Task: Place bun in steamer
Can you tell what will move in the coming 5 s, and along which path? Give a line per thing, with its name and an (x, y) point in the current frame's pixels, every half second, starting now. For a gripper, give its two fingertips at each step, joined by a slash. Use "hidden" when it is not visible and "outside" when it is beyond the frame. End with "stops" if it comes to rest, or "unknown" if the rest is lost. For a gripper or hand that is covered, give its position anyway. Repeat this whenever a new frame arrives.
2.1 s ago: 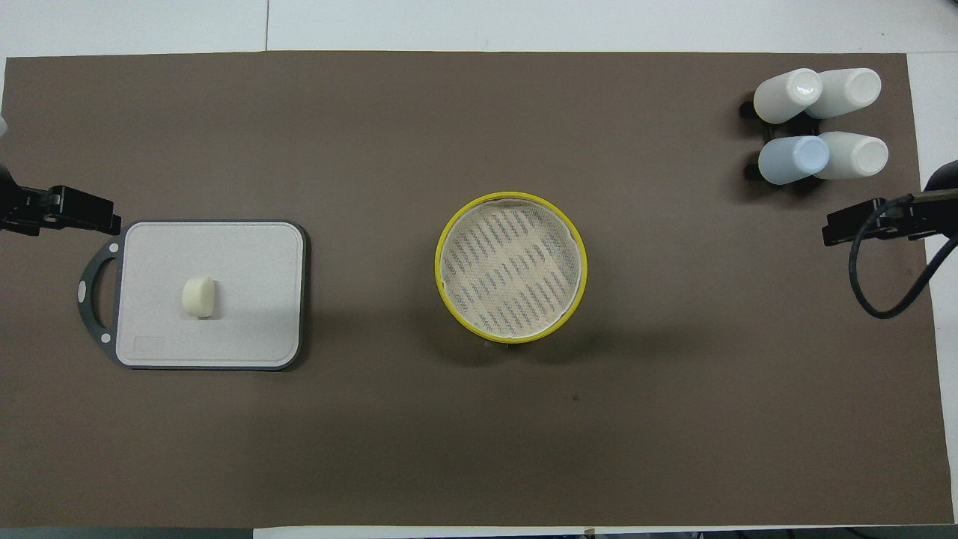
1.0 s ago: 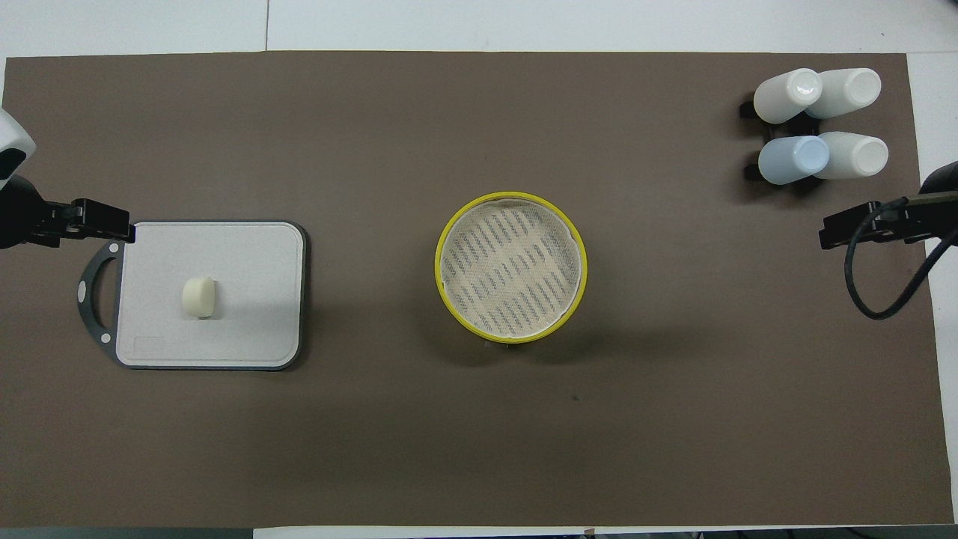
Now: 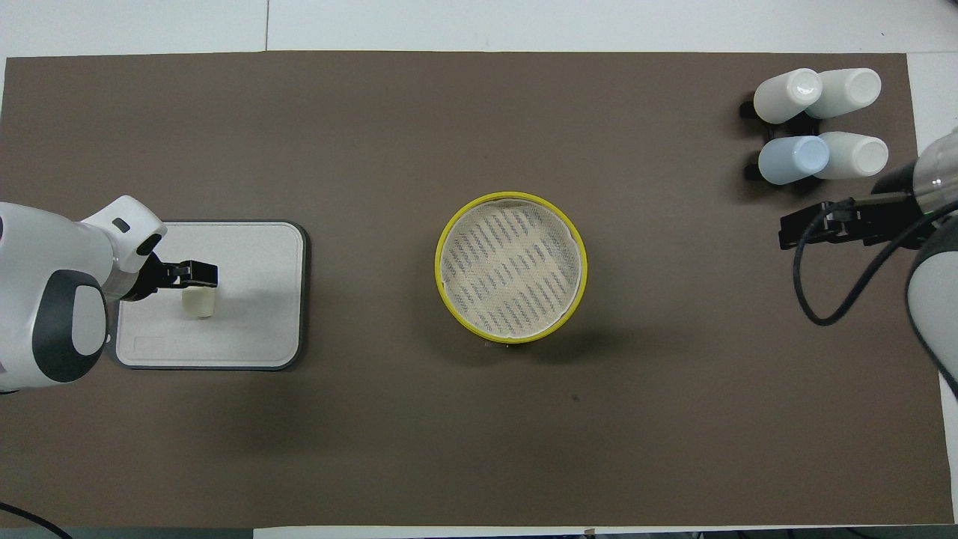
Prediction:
small white bun: (199, 296) (199, 296) (199, 296) (195, 288) (191, 274) (215, 264) (257, 256) (340, 250) (451, 259) hidden hidden
yellow-rimmed woven steamer lid: (510, 266) (510, 266) (510, 266) (510, 266) (510, 266) (516, 264) (587, 236) (729, 183) (758, 176) stops
robot's left gripper: (210, 279)/(155, 285) (225, 298)/(172, 303) (219, 300)/(191, 303) (198, 290)/(186, 291) (206, 273)/(193, 275) (221, 260)/(208, 263) (260, 254)/(246, 259) (350, 231)/(336, 237) (486, 262)/(472, 267) (520, 283)/(508, 287) (517, 285)/(499, 291)
robot's right gripper: (857, 236)/(780, 239) (644, 237)/(573, 231) (521, 268)/(457, 261) (475, 282)/(416, 275) (474, 274)/(419, 269) (453, 272)/(436, 270) (505, 215)/(498, 214) (675, 173)/(668, 174) (686, 189)/(679, 190) stops

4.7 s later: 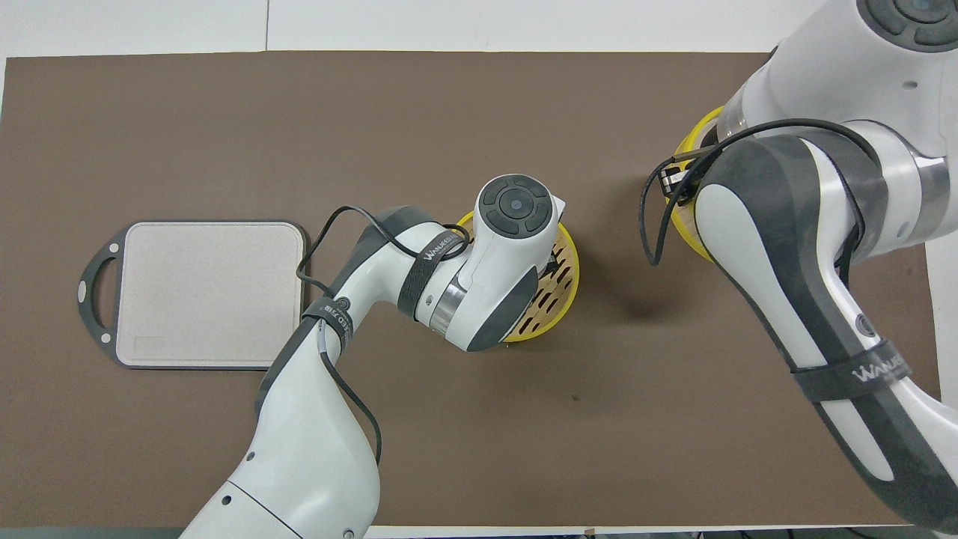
yellow-rimmed woven steamer lid: (760, 183) (753, 178) (716, 192) (592, 250) (530, 258) (519, 262) (517, 270) (506, 274) (508, 272) stops
robot's left gripper: (517, 281)/(504, 285) (523, 280)/(488, 292) (479, 238)/(425, 263) (277, 199)/(212, 229) (160, 215)/(90, 239) (130, 260)/(54, 279) (123, 267)/(43, 279) (119, 264)/(38, 275) (118, 260)/(37, 269) (103, 259)/(23, 270) (116, 258)/(36, 266)
robot's right gripper: (686, 197)/(679, 198) (683, 190)/(676, 192) (650, 199)/(643, 200) (514, 256)/(507, 256) (457, 250)/(450, 249) (448, 256)/(442, 256) (448, 265)/(442, 265) (434, 269)/(428, 268) (437, 268)/(431, 268) (442, 260)/(436, 260) (443, 258)/(437, 258)

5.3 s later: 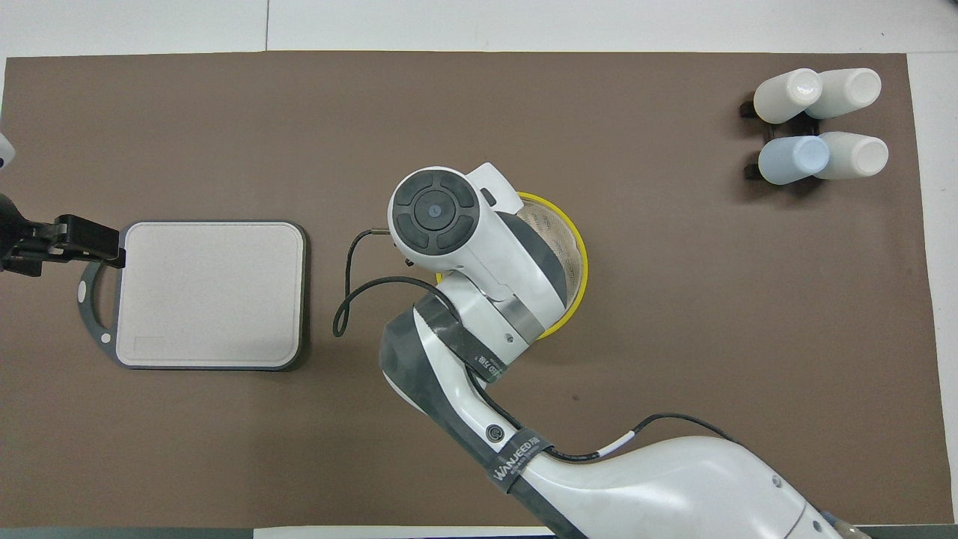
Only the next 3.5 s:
robot's right gripper: (467, 247)/(438, 244) (637, 191)/(567, 198) (883, 184)/(802, 199) (895, 210)/(820, 217) (893, 211)/(818, 218) (896, 216)/(821, 223) (902, 216)/(826, 222) (921, 209)/(842, 216)

